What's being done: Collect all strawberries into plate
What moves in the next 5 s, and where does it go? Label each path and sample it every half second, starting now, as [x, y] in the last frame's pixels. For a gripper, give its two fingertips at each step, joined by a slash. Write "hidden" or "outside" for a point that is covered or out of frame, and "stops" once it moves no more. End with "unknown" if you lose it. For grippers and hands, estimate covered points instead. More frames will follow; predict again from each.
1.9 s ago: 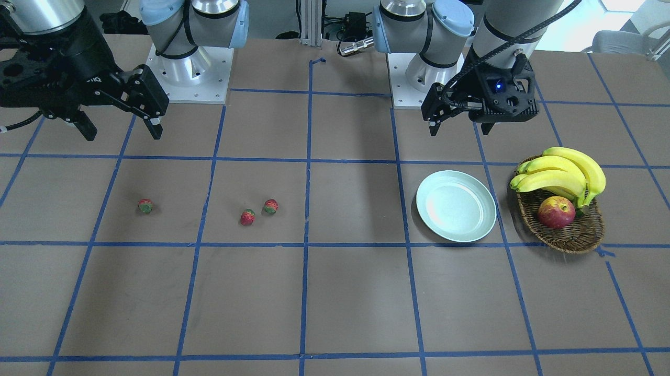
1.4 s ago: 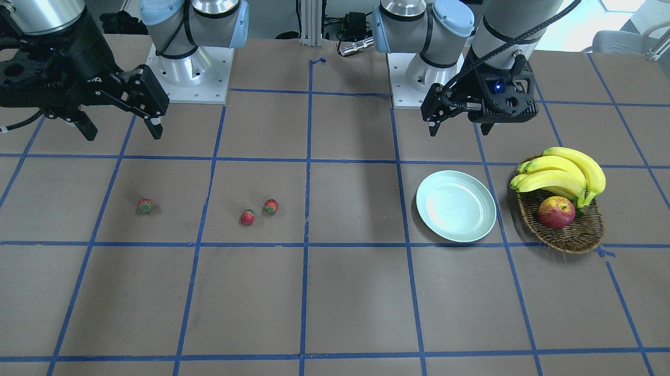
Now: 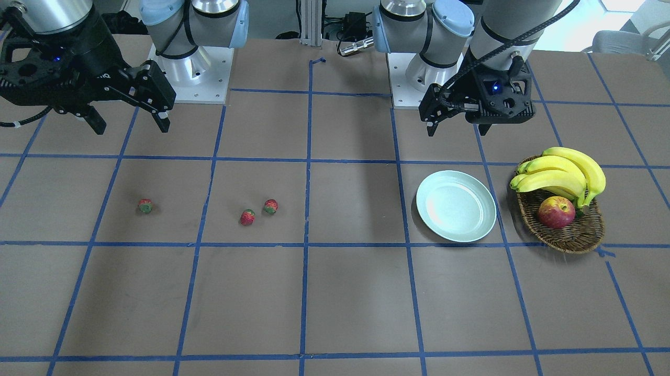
red strawberry: [270, 207] [270, 207] [270, 207] [270, 207] [270, 207] [270, 207] [270, 207] [273, 206] [299, 201] [314, 197] hidden
robot's right gripper: [165, 129]/[106, 131] [169, 127]/[111, 128] [221, 129]/[169, 125] [256, 177]/[210, 169] [273, 200]/[235, 191] [288, 202]/[255, 192] [289, 214]/[260, 200] [285, 211]/[263, 200] [287, 207]/[276, 203] [344, 198]/[333, 195] [363, 200]/[351, 197]

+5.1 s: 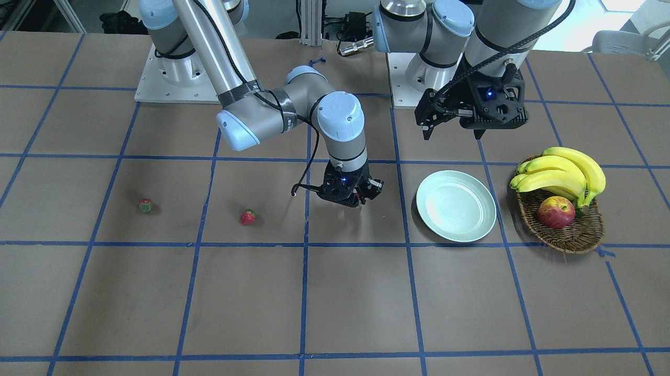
red strawberry: [247, 217] [247, 217] [247, 217] [247, 217] [247, 217] [247, 217] [253, 215] [264, 212] [300, 202] [336, 193] [339, 192]
robot's right gripper: [363, 200]/[351, 197] [369, 198]/[341, 192] [306, 211]/[271, 203] [239, 219]/[209, 204] [251, 225]/[227, 205] [259, 225]/[237, 207] [255, 222]/[244, 214] [267, 216]/[258, 210] [324, 193]/[313, 189] [343, 196]/[332, 194] [346, 198]/[329, 194]

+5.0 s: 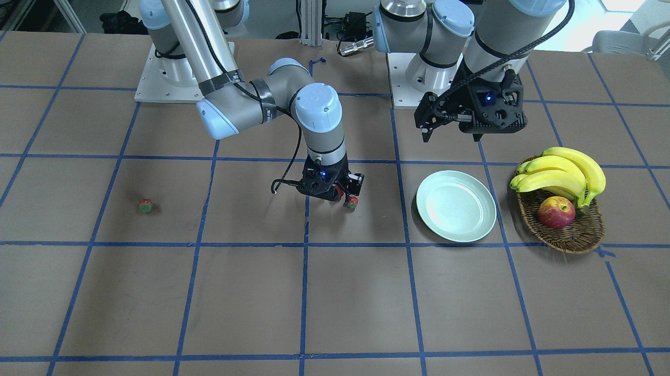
red strawberry: [339, 193] [340, 181] [341, 170] stops
red strawberry with green top: [146, 206] [146, 206] [146, 206] [146, 206] [146, 206] [146, 206] [146, 206] [147, 206] [161, 213] [191, 218] [280, 213]
robot's right gripper: [345, 198]/[330, 194] [347, 196]/[314, 188] [271, 200]/[237, 186] [183, 203]/[146, 193] [155, 189]/[118, 196] [151, 189]/[118, 200] [161, 194]/[129, 205] [156, 201]/[140, 206] [151, 205]/[140, 208] [195, 216]/[182, 217] [294, 211]/[282, 210]

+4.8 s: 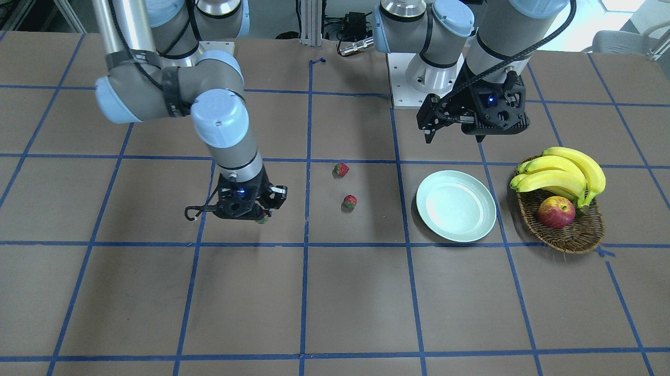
red strawberry with green top: [262, 215] [314, 208] [322, 207] [326, 207] stops
robot's left gripper: [475, 139]/[429, 141] [474, 139]/[428, 141] [474, 139]/[428, 141] [473, 140]/[427, 141] [472, 141]/[427, 142] [463, 152]/[420, 153] [445, 168]/[404, 168] [407, 186]/[369, 183] [384, 198]/[349, 193] [374, 201]/[341, 196] [365, 201]/[345, 198]
robot's right gripper: [267, 213]/[255, 212] [321, 205]/[310, 203] [337, 205]/[325, 202] [345, 202]/[317, 197] [288, 197]/[249, 192] [156, 175]/[108, 174] [157, 131]/[97, 136] [168, 137]/[108, 141] [170, 136]/[111, 138] [166, 132]/[107, 133] [164, 131]/[107, 128]

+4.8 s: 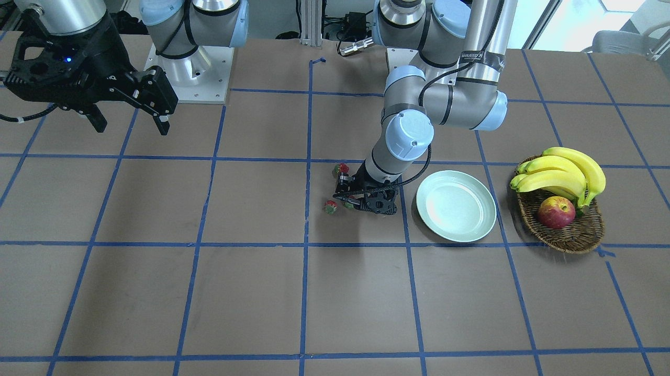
red strawberry: [349, 203] [380, 207] [411, 212] [442, 215] [469, 216] [471, 213] [467, 217] stops
robot's left gripper: [370, 202]/[342, 197] [360, 201]/[349, 199] [383, 207]/[371, 207] [450, 214]/[438, 215] [474, 211]/[462, 212] [475, 208]/[464, 209] [488, 208]/[457, 211] [457, 215]/[420, 218] [391, 210]/[354, 211] [357, 206]/[321, 205] [343, 209]/[309, 208]

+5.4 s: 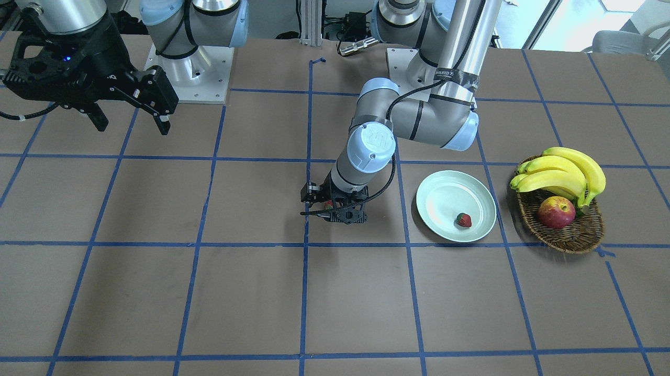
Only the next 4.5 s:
red strawberry with green top: [330, 208] [341, 213] [356, 217] [438, 216] [438, 204] [436, 192] [439, 189] stops
robot's left gripper: [343, 206]/[310, 205] [331, 209]/[319, 208] [363, 220]/[351, 221] [445, 217]/[432, 218] [467, 206]/[456, 207] [468, 205]/[442, 207] [432, 198]/[397, 201] [377, 183]/[343, 187] [359, 173]/[327, 177] [356, 171]/[328, 174]

